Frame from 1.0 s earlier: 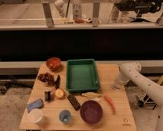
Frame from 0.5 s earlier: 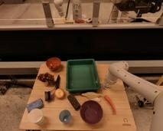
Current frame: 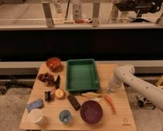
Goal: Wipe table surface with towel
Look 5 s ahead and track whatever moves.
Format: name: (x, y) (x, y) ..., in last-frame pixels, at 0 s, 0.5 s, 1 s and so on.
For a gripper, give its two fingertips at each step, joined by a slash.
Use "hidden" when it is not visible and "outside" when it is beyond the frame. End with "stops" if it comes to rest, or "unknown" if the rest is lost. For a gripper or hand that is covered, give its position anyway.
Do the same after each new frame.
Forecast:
small blue-gray towel: (109, 90) (116, 94) (114, 89) (110, 85) (109, 88) (111, 90) (116, 93) (111, 90) (106, 87) (110, 90) (112, 90)
white robot gripper: (108, 89)/(110, 91) (115, 94)/(117, 96) (113, 88)/(115, 90) (110, 85)/(111, 87) (108, 87)/(110, 89) (110, 90)/(112, 92) (115, 93)/(117, 94) (111, 90)/(112, 91) (106, 87)/(107, 89) (109, 90)/(111, 91) (111, 90)/(113, 92)

